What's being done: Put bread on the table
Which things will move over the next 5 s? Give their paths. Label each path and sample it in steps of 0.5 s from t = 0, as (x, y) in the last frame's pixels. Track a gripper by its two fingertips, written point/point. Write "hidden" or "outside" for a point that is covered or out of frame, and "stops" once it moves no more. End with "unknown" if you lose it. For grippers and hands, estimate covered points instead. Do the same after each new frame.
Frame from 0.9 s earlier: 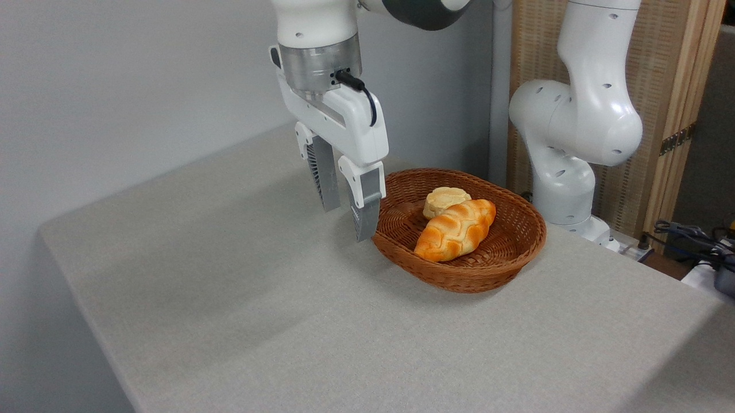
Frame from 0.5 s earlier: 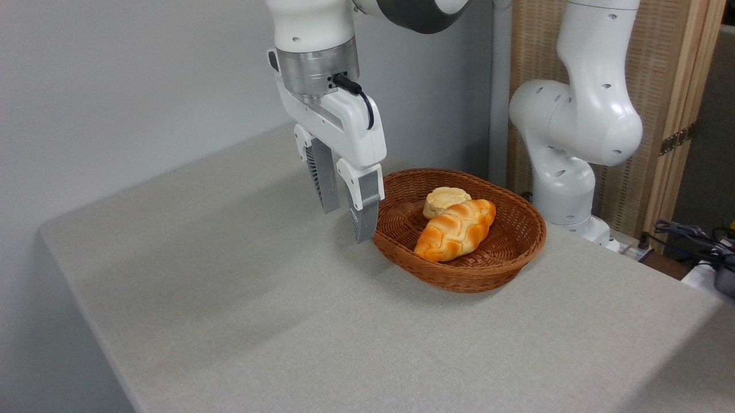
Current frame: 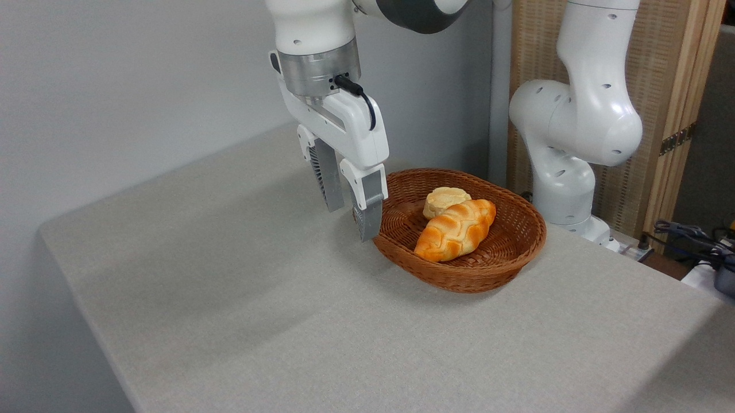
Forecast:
golden croissant bread: (456, 229) (456, 229) (456, 229) (456, 229) (456, 229) (456, 229) (453, 221) (429, 199) (351, 207) (296, 264) (304, 301)
robot gripper: (370, 237)/(335, 209) (396, 239)/(362, 211) (423, 241)/(389, 213) (457, 240)/(425, 216) (461, 249)/(428, 224) (458, 249)/(433, 226) (452, 233)/(428, 211) (429, 206)/(409, 186) (354, 212)/(335, 194) (305, 234)/(284, 215) (294, 235)/(271, 214)

